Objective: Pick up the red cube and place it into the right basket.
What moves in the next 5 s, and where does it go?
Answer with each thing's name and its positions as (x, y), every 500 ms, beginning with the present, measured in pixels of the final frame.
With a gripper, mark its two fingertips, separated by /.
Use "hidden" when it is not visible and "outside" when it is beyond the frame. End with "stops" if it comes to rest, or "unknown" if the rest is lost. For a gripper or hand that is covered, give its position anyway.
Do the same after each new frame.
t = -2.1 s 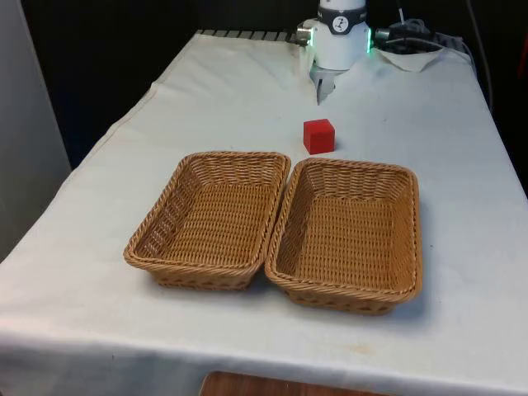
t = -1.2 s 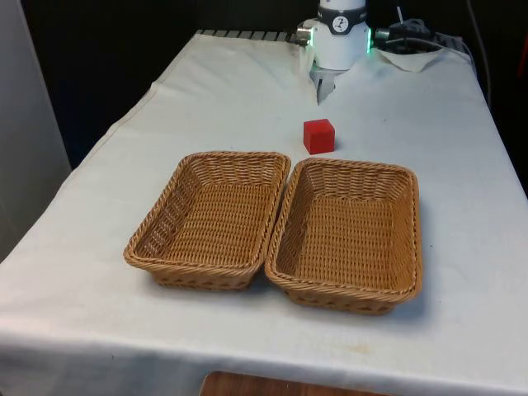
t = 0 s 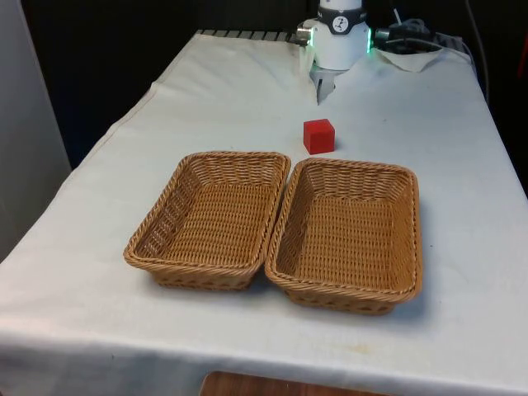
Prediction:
red cube: (319, 136) (319, 136) (319, 136) (319, 136) (319, 136) (319, 136) (319, 136) (319, 136) (319, 135) (317, 129) (315, 123)
black two-finger gripper: outside (306, 35)/(361, 30) (305, 52)/(357, 47) (299, 75)/(350, 71) (298, 92)/(347, 89) (298, 108)/(346, 106) (297, 123)/(344, 121) (292, 132)/(338, 132) (289, 137)/(335, 137) (293, 133)/(332, 132) (296, 129)/(330, 127)

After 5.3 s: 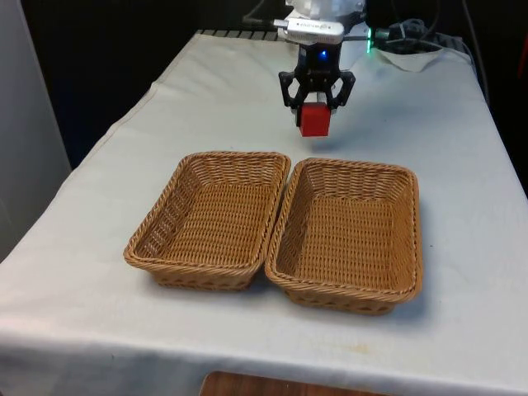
red cube: (314, 120) (307, 109) (298, 90) (286, 85) (274, 95) (258, 110) (242, 125) (228, 148) (225, 175) (223, 195) (224, 203)
black two-finger gripper: (298, 126)/(329, 125) (290, 116)/(322, 115) (280, 98)/(313, 98) (269, 94)/(303, 94) (257, 104)/(291, 104) (241, 119)/(276, 119) (226, 134)/(262, 134) (211, 158)/(248, 158) (208, 183)/(245, 184) (206, 202)/(243, 204) (194, 194)/(252, 196)

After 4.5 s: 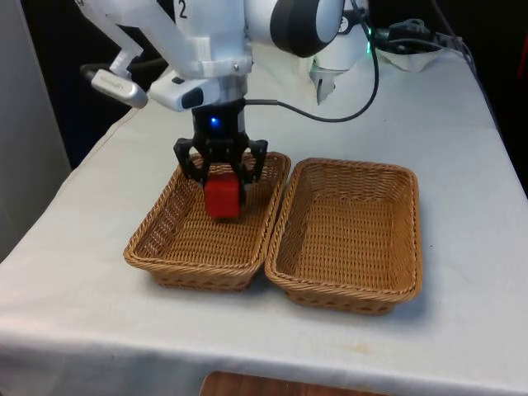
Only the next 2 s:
black two-finger gripper: (206, 202)/(243, 204) (194, 194)/(252, 196) (200, 173)/(261, 175) (226, 158)/(287, 159) (251, 143)/(313, 143)

